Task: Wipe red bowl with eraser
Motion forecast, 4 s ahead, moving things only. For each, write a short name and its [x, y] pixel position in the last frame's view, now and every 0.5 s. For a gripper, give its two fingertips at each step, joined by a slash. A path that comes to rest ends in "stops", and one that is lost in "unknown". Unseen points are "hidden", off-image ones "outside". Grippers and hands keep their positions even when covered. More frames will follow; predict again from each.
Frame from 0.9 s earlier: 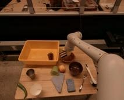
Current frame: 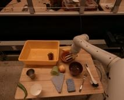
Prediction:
black and white striped eraser: [69, 57] [72, 53] [67, 52] [69, 53] [70, 55] [71, 57] [68, 56] [66, 56] [64, 56]
robot's right gripper: [71, 55]/[70, 53] [75, 52]/[74, 49] [70, 50]/[69, 48] [66, 52]/[65, 50] [69, 55]/[68, 53] [74, 55]/[72, 53] [72, 52]/[71, 50] [67, 51]/[66, 49] [66, 54]/[65, 52]

